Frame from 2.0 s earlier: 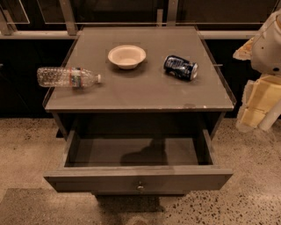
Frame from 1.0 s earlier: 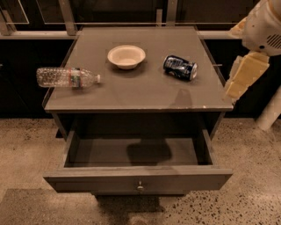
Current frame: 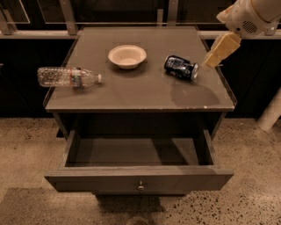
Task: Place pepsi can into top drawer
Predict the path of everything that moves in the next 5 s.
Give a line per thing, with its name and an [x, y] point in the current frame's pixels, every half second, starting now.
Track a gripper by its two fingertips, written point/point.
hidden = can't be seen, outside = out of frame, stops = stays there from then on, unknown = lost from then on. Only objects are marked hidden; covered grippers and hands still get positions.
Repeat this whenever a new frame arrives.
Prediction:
robot gripper with yellow fingers: [205, 69]/[208, 59] [193, 71]/[197, 59] [189, 73]/[193, 60] [187, 74]/[190, 61] [182, 76]/[186, 62] [178, 79]/[182, 63] [177, 84]/[182, 66] [177, 81]/[182, 66] [177, 79]/[182, 66] stops

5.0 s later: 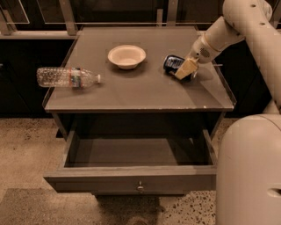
blue Pepsi can: [180, 68] [190, 62] [198, 69] [201, 79] [199, 84] [205, 104] [210, 120] [204, 131] [195, 140] [186, 146] [180, 146]
robot gripper with yellow fingers: [178, 77]/[182, 66] [186, 73]/[189, 63] [193, 79]/[195, 69] [196, 89]/[198, 78] [194, 95]/[197, 84] [199, 114]/[201, 103] [203, 130]/[205, 118] [198, 140]/[201, 129] [190, 149]/[192, 138] [180, 155]/[183, 144] [175, 155]/[178, 145]

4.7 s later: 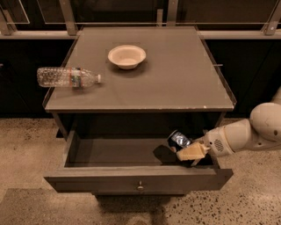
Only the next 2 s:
blue Pepsi can: [184, 148] [178, 145] [177, 145] [177, 145] [177, 148]
robot gripper with yellow fingers: [179, 156]/[181, 146] [174, 154]/[176, 144] [173, 154]/[175, 143] [172, 155]/[175, 144] [169, 157]/[173, 143]

